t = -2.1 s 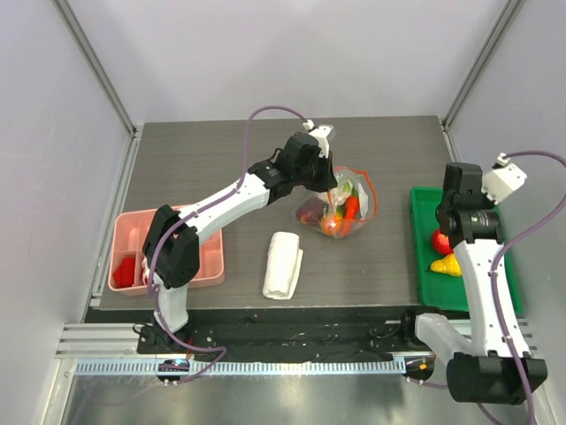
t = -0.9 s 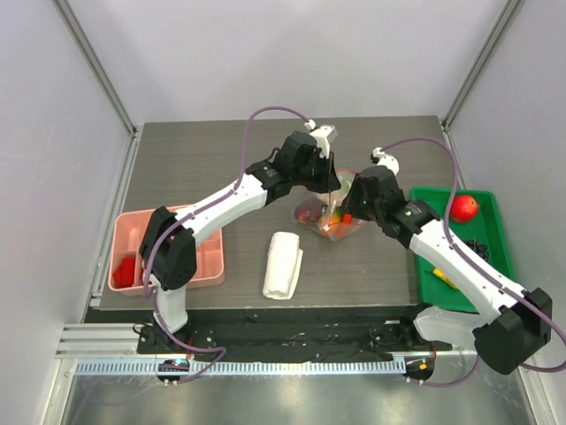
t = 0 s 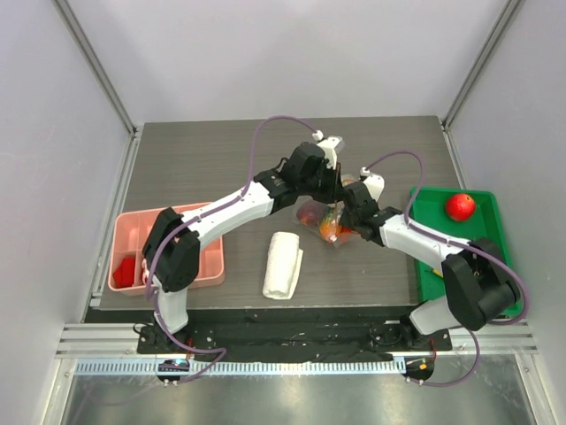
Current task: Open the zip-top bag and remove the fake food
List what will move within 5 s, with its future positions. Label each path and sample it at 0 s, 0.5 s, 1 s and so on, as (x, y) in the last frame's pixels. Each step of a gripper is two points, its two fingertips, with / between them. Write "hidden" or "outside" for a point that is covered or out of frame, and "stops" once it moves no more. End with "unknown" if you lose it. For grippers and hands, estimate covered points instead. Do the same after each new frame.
orange carrot: (346, 219) (347, 218) (351, 212) (354, 211) (387, 219) (443, 229) (443, 244) (437, 232) stops
robot's left gripper: (347, 197)/(347, 197) (345, 203)/(345, 203) (344, 205)/(344, 205) (342, 203)/(342, 203) (338, 189)/(338, 189) (337, 192)/(337, 192) (340, 191)/(340, 191) (342, 194)/(342, 194) stops
robot's right gripper: (345, 218)/(352, 220) (344, 223)/(352, 226) (350, 220)/(356, 221) (346, 215)/(352, 218) (377, 219)/(384, 222) (448, 230)/(453, 236) (430, 222)/(450, 245) (363, 209)/(378, 214) (348, 207)/(358, 212) (341, 201)/(356, 213) (335, 197)/(355, 211)

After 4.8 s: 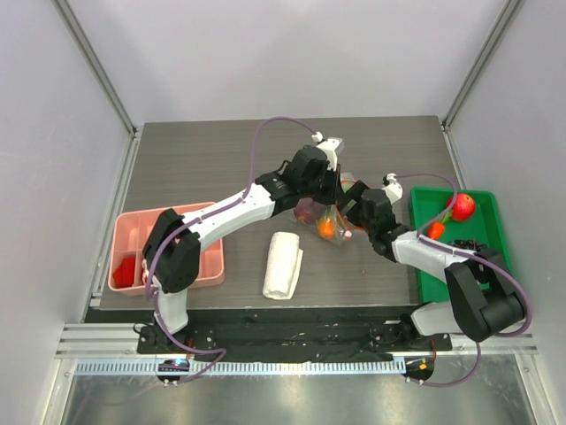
clear zip-top bag with orange zipper: (327, 208) (324, 204) (321, 206) (319, 209) (318, 211) (323, 210) (337, 206) (337, 206) (340, 202) (343, 192) (343, 192)
orange carrot: (437, 232) (437, 232) (437, 232) (437, 232) (437, 232) (437, 232) (437, 232) (437, 232) (437, 232) (434, 232) (425, 228)
orange-green mango: (327, 224) (326, 221) (326, 222) (327, 223) (330, 225) (341, 218) (359, 204) (357, 199) (367, 165) (438, 228) (438, 253)
dark red apple: (306, 210) (302, 209) (298, 214) (296, 216) (294, 216) (300, 218) (318, 229) (315, 229) (313, 229) (321, 227) (321, 227)
robot's left gripper: (345, 197)/(345, 197) (338, 192)/(338, 192) (338, 193)/(338, 193) (337, 200)/(337, 200) (333, 203)/(333, 203) (342, 188)/(342, 188) (355, 183)/(355, 183) (333, 185)/(333, 185) (334, 183)/(334, 183) (336, 175)/(336, 175) (339, 177)/(339, 177)
robot's right gripper: (336, 199)/(355, 213) (327, 192)/(348, 204) (319, 191)/(341, 200) (316, 212)/(332, 215) (312, 221)/(328, 224) (331, 210)/(348, 214) (347, 207)/(365, 212) (348, 201)/(366, 207) (358, 162)/(373, 171) (438, 220)/(452, 236) (437, 222)/(459, 244)

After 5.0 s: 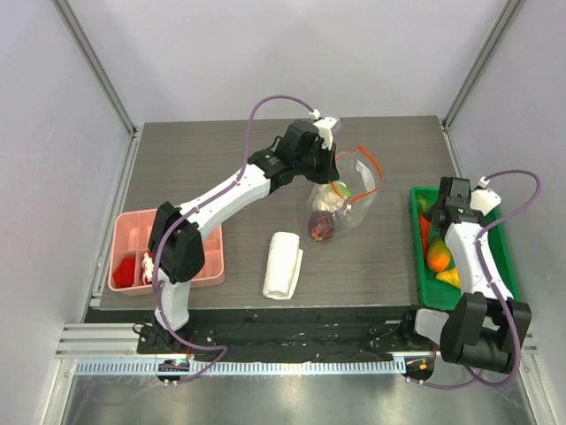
clear zip-top bag with orange zipper: (343, 192) (342, 198) (339, 202) (337, 203) (335, 203) (343, 196) (354, 195) (354, 196) (357, 200) (359, 190) (357, 185)
white cauliflower: (331, 197) (330, 199) (328, 202) (326, 203) (326, 199) (337, 186) (344, 184) (343, 183) (346, 182) (347, 169) (348, 164)
dark red apple: (321, 227) (321, 227) (320, 228) (319, 227) (319, 226) (328, 221) (340, 217) (341, 219) (349, 227) (354, 219) (349, 213)
robot's left gripper: (339, 177)/(339, 177) (341, 184)/(341, 184) (336, 182)/(336, 182) (326, 183)/(326, 183) (327, 187)/(327, 187) (329, 186)/(329, 186) (327, 185)/(327, 185) (329, 185)/(329, 185) (330, 195)/(330, 195) (338, 200)/(338, 200) (341, 198)/(341, 198)
robot's right gripper: (437, 222)/(459, 244) (365, 168)/(382, 174) (335, 189)/(348, 194) (323, 193)/(345, 203) (332, 199)/(335, 200) (343, 191)/(348, 193) (348, 184)/(354, 188) (349, 184)/(355, 188) (348, 185)/(355, 191) (346, 174)/(354, 179) (344, 172)/(353, 177)

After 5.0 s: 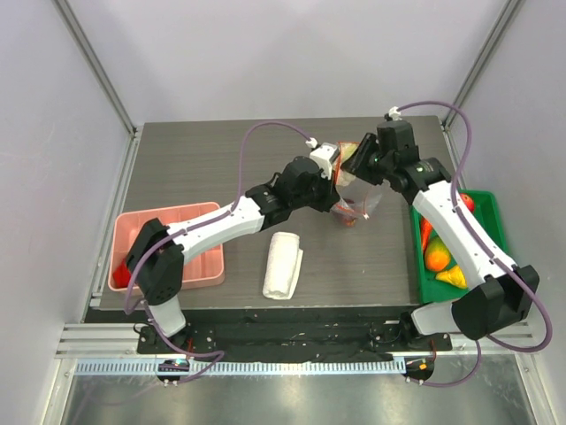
clear zip-top bag with orange zipper: (357, 184) (331, 164) (325, 170) (324, 172) (324, 173) (326, 176) (329, 181) (328, 188) (322, 210) (329, 216) (336, 217)
orange-green mango: (437, 254) (437, 254) (437, 254) (437, 254) (439, 259) (440, 265) stops
white cauliflower: (348, 164) (343, 179) (342, 207) (406, 180) (447, 236) (448, 228) (455, 224) stops
dark red apple: (348, 212) (325, 165) (304, 179) (297, 185) (297, 186) (299, 189) (303, 196) (306, 208) (315, 241) (320, 243) (319, 246)
robot's left gripper: (338, 197)/(338, 197) (320, 185)/(320, 185) (318, 175)/(318, 175) (317, 177)/(317, 177) (320, 179)/(320, 179) (325, 183)/(325, 183) (333, 190)/(333, 190) (337, 192)/(337, 192) (350, 185)/(350, 185) (326, 191)/(343, 197) (315, 219)/(319, 220)
robot's right gripper: (345, 168)/(354, 172) (350, 182)/(359, 185) (347, 210)/(357, 212) (420, 182)/(431, 189) (450, 223)/(472, 247) (398, 188)/(423, 203) (339, 195)/(339, 195) (340, 190)/(340, 190) (329, 200)/(329, 200) (343, 204)/(343, 204) (353, 204)/(353, 204)

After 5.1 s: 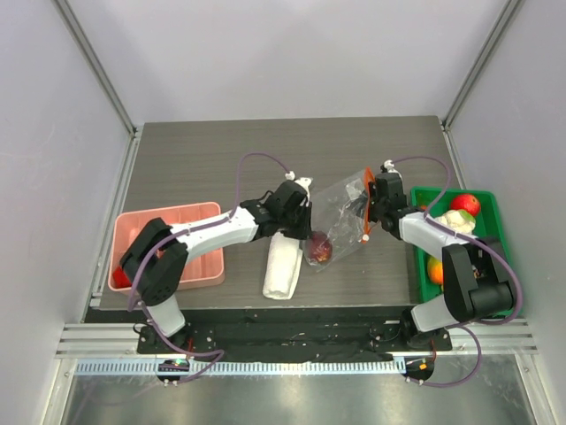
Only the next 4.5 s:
clear zip-top bag with orange zipper: (338, 218) (341, 218) (346, 220) (347, 226) (350, 231) (349, 230) (347, 227) (341, 214) (335, 200) (333, 193)
dark red apple: (318, 247) (332, 244) (341, 243) (342, 246) (349, 243) (354, 241) (366, 239) (401, 245) (437, 251) (455, 253)
robot's left gripper: (309, 234)/(312, 235) (322, 236)/(324, 236) (315, 232)/(320, 234) (333, 261)/(337, 262) (334, 254)/(337, 255) (330, 248)/(333, 248) (326, 233)/(328, 233) (314, 222)/(317, 221) (302, 175)/(305, 174) (295, 162)/(314, 160)
robot's right gripper: (350, 208)/(350, 208) (348, 214)/(348, 215) (351, 220)/(359, 224) (345, 224)/(361, 232) (343, 232)/(361, 241) (342, 228)/(358, 236) (359, 228)/(378, 236) (389, 187)/(411, 197) (464, 230)/(479, 246) (457, 216)/(474, 232)

